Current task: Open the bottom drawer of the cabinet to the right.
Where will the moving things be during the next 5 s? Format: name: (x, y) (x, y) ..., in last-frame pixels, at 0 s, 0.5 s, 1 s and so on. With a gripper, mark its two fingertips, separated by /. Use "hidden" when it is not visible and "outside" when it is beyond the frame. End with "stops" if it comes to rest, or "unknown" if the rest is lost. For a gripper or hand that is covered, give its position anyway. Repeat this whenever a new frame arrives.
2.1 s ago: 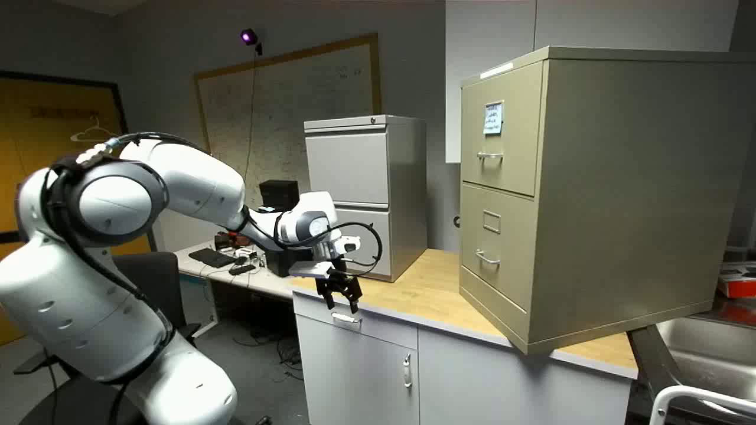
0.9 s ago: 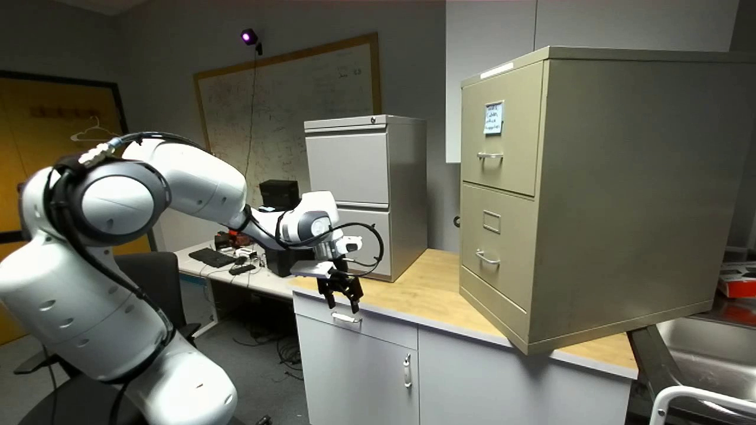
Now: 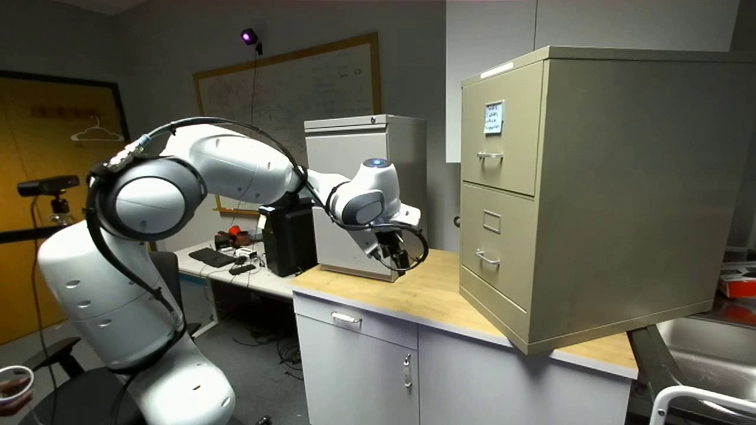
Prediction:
gripper: (402, 275)/(387, 258) (435, 257)/(428, 234) (461, 268)/(458, 243) (479, 285)/(479, 259) (487, 273)/(488, 246) (485, 270)/(486, 244) (483, 272)/(484, 247) (483, 278)/(483, 253) (482, 280)/(482, 258) (482, 266)/(482, 257) (482, 263)/(482, 258)

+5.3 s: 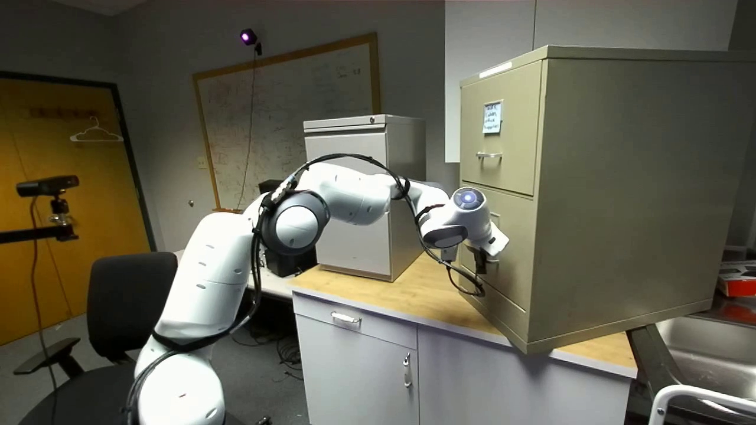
beige metal file drawer: (496, 246) (487, 249) (478, 252) (468, 255) (459, 258) (451, 260) (447, 262) (444, 262) (437, 264) (429, 267) (430, 266)
gripper: (482, 263)/(482, 259) (476, 263)/(476, 260) (455, 267)/(455, 264) (432, 270)/(432, 268) (415, 273)/(415, 271) (401, 276)/(401, 273) (393, 278)/(393, 274) (390, 295)/(389, 275) (376, 302)/(372, 278) (362, 303)/(357, 280) (364, 302)/(359, 280)

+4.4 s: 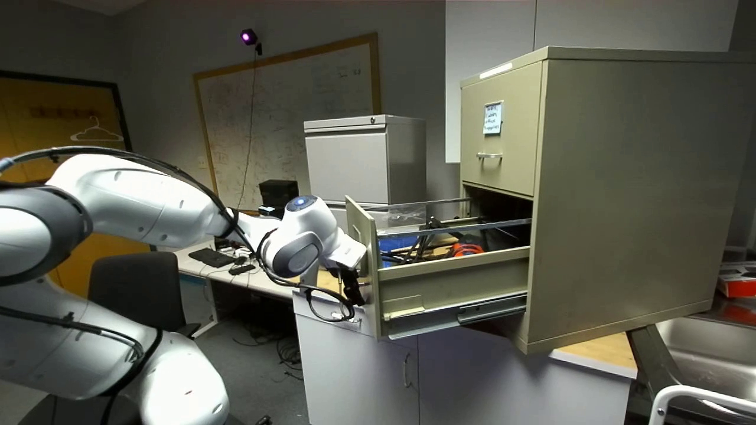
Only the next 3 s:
gripper: (362, 303)/(357, 280) (363, 302)/(358, 280) (369, 298)/(363, 278) (371, 296)/(365, 277) (366, 295)/(363, 277) (358, 279)/(357, 262) (361, 214)/(355, 200)

